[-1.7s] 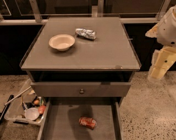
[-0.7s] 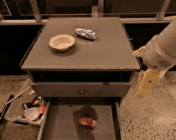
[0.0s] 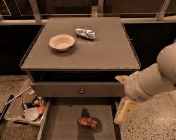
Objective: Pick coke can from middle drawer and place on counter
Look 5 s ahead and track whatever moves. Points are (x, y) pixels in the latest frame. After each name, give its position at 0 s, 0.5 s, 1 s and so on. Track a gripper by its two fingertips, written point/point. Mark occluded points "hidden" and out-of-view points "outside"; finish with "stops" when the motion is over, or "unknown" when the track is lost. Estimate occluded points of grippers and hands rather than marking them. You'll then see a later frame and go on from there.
robot gripper with yellow fingers: (115, 78)/(116, 122) (111, 85)/(111, 128) (106, 92)/(105, 135) (101, 99)/(100, 139) (96, 107)/(94, 139) (97, 105)/(91, 139) (97, 102)/(91, 135) (97, 101)/(91, 134) (98, 104)/(91, 135) (98, 106)/(91, 136) (97, 107)/(90, 135)

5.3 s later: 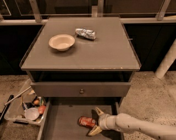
red coke can: (88, 122) (88, 122) (88, 122) (88, 121) (87, 121) (89, 119) (93, 115) (98, 109) (102, 101) (105, 92) (108, 84)
robot gripper with yellow fingers: (96, 107)/(89, 135) (94, 110)/(87, 133) (92, 113)/(87, 129) (91, 115)/(87, 127) (90, 115)/(87, 127) (92, 113)/(88, 125) (97, 109)/(92, 122) (102, 102)/(98, 116) (106, 93)/(101, 109) (109, 84)/(105, 101) (112, 76)/(108, 94)

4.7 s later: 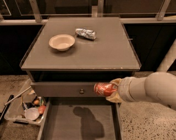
red coke can: (106, 90) (109, 81) (111, 73) (113, 63) (113, 47) (112, 38) (109, 39) (106, 45) (103, 48) (101, 48) (101, 48)
robot gripper with yellow fingers: (111, 81)/(106, 99) (113, 73)/(108, 91) (116, 64)/(110, 83) (118, 53)/(112, 73) (118, 37)/(112, 58) (117, 28)/(111, 48) (114, 31)/(108, 48) (111, 38)/(105, 53) (107, 41)/(101, 54) (105, 42)/(99, 54) (105, 42)/(99, 54)

